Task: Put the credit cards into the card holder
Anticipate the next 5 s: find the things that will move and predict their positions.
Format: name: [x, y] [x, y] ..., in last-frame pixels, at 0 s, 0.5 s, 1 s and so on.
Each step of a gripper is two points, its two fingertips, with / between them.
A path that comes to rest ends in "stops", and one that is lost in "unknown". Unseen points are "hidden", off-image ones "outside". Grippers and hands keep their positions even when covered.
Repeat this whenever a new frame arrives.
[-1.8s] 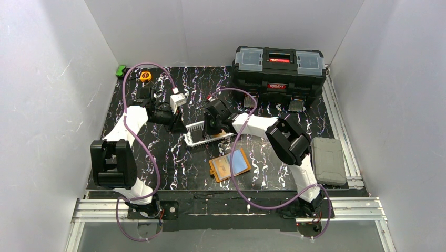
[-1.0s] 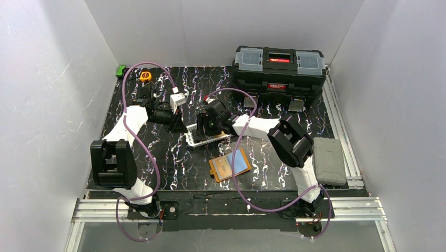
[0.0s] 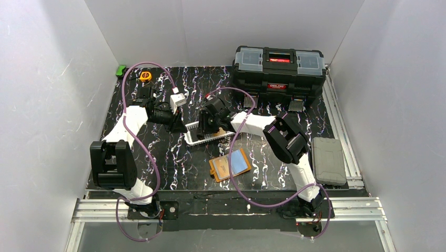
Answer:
left gripper: [185, 132]/[187, 129] [184, 136]/[186, 133] [183, 138]/[186, 135] [184, 139]/[187, 136] [185, 139]/[188, 137] [185, 140]/[188, 137] stops

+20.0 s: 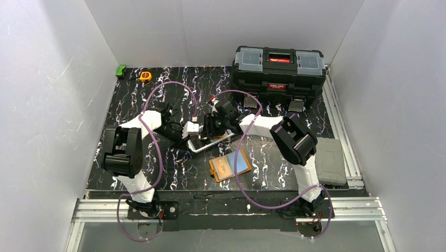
left gripper: [187, 144]/[191, 141] [187, 144]/[191, 141] [187, 144]/[191, 141] [186, 138]/[190, 135] [192, 137]/[196, 136] [198, 142]/[201, 138] stops

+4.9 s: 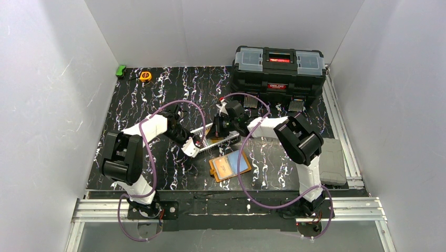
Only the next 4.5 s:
right gripper: [211, 135]/[217, 136] [207, 138]/[213, 139] [206, 139]/[211, 141] [206, 139]/[211, 141] [205, 137]/[210, 139] [203, 135]/[208, 136] [202, 138]/[208, 139] stops

